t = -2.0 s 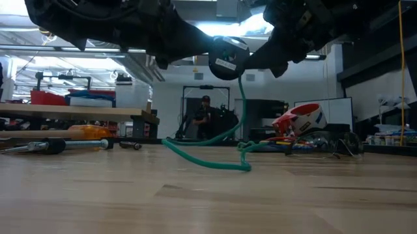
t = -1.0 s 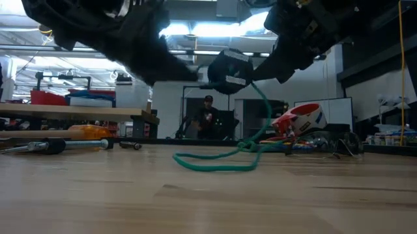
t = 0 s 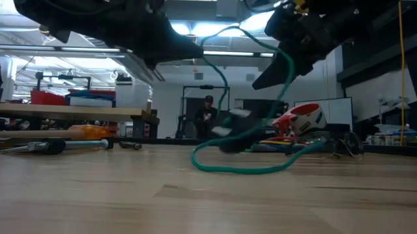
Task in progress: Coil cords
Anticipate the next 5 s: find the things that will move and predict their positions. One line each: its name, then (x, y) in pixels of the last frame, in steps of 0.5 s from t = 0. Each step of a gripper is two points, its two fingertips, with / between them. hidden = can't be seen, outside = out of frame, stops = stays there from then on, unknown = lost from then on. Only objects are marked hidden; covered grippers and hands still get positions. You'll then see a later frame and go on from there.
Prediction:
black spool: (238, 131) (230, 100) (221, 68) (212, 37) (212, 26) (197, 8) (191, 1) (197, 1) (196, 3) (194, 11) (195, 14)
green cord: (246, 110) (218, 104) (191, 98) (163, 91) (148, 83) (133, 84) (130, 89) (129, 91) (129, 92) (137, 94) (139, 95)
robot's left gripper: (202, 54)/(202, 54) (201, 7)/(201, 7) outside outside outside outside outside outside outside outside outside
robot's right gripper: (255, 89)/(255, 89) (258, 94)/(258, 94) (255, 85)/(254, 90) (239, 51)/(237, 60) (239, 44)/(237, 54) (230, 18)/(228, 29) (228, 13)/(227, 25) (217, 22)/(216, 33) (216, 24)/(214, 36) outside/(207, 12) (204, 10)/(208, 22)

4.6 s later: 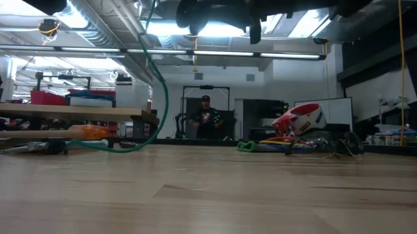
black spool: (194, 12) (195, 14) (197, 16) (200, 31) (201, 31) (202, 34) (200, 39) (196, 44) (195, 43) (195, 43) (184, 38)
green cord: (138, 94) (139, 95) (139, 95) (146, 95) (146, 95) (148, 95) (150, 95) (152, 96) (152, 96) (152, 96) (173, 118)
robot's right gripper: (204, 2)/(207, 15) (204, 10)/(208, 22) (205, 1)/(209, 16) (206, 10)/(213, 21) (213, 26)/(221, 35) (209, 20)/(216, 32) (210, 22)/(218, 33) (214, 39)/(222, 48) (208, 29)/(216, 41) (199, 49)/(207, 59) (198, 48)/(200, 50)

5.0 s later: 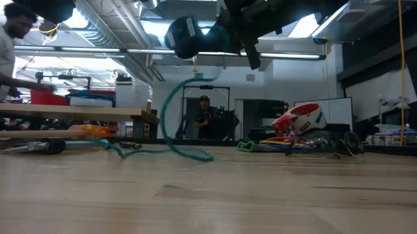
black spool: (184, 38) (182, 36) (180, 35) (192, 22) (212, 4) hidden hidden hidden hidden hidden hidden
green cord: (173, 118) (174, 116) (176, 113) (186, 113) (202, 112) (206, 110) (204, 111) (201, 112) (199, 112) stops
robot's left gripper: outside outside outside outside outside (191, 2)/outside outside outside outside outside outside
robot's right gripper: (198, 48)/(200, 50) (197, 46)/(201, 51) (198, 48)/(198, 48) (212, 29)/(212, 30) outside outside outside outside outside outside outside

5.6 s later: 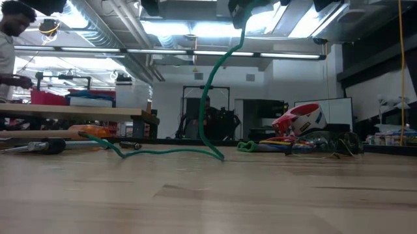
green cord: (194, 112) (195, 112) (195, 112) (191, 101) (183, 96) (177, 99) (179, 101) (186, 102) (188, 102) (190, 103) (192, 104)
robot's left gripper: outside outside outside outside outside outside outside outside outside (214, 13)/(214, 3) (231, 6)/outside
robot's right gripper: outside outside (207, 0)/(207, 1) (214, 0)/(214, 0) outside outside outside outside outside outside outside

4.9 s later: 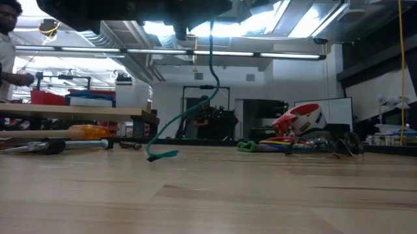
black spool: hidden hidden hidden hidden hidden (282, 49) (284, 71) (254, 69) (223, 67) (209, 59) (217, 40)
green cord: (192, 104) (191, 106) (191, 110) (194, 113) (191, 118) (195, 121) (198, 119) (195, 119) (192, 119) stops
robot's left gripper: (232, 6)/outside (231, 15)/(231, 15) (227, 40)/(227, 40) (213, 82)/(213, 82) (190, 114)/(190, 114) (194, 112)/(194, 112) (216, 62)/(216, 62) (221, 48)/(221, 48) (222, 47)/(222, 47) (222, 44)/(222, 44) (216, 62)/(216, 62)
robot's right gripper: outside outside outside outside (251, 7)/(251, 7) (296, 60)/(296, 60) (296, 90)/(296, 90) (242, 91)/(243, 91) (235, 94)/(235, 94) (208, 59)/(209, 59) (203, 47)/(203, 47)

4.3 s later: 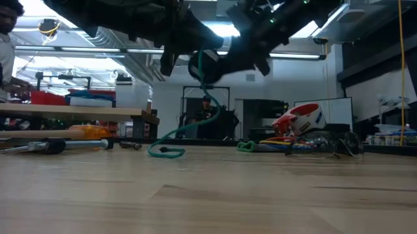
black spool: (205, 66) (214, 47) (222, 28) (233, 25) (249, 77) (248, 87) (251, 96) (247, 97) (234, 84) (219, 62) (210, 49)
green cord: (190, 118) (190, 119) (189, 120) (187, 121) (181, 125) (183, 127) (187, 129) (191, 128) (190, 125) (187, 122) (185, 120)
robot's left gripper: (223, 43)/(223, 43) (220, 49)/(220, 49) (210, 74)/(210, 74) (205, 80)/(205, 79) (193, 90)/(193, 90) (197, 92)/(197, 92) (205, 87)/(205, 87) (209, 83)/(209, 83) (220, 61)/(220, 61) (225, 43)/(225, 43) (224, 43)/(224, 43)
robot's right gripper: (217, 74)/(217, 74) (204, 49)/(204, 49) (202, 36)/(202, 36) (240, 38)/(240, 38) (261, 89)/(261, 89) (262, 99)/(261, 99) (264, 111)/(264, 111) (258, 111)/(259, 111) (242, 99)/(242, 99) (218, 76)/(219, 76) (207, 60)/(207, 60)

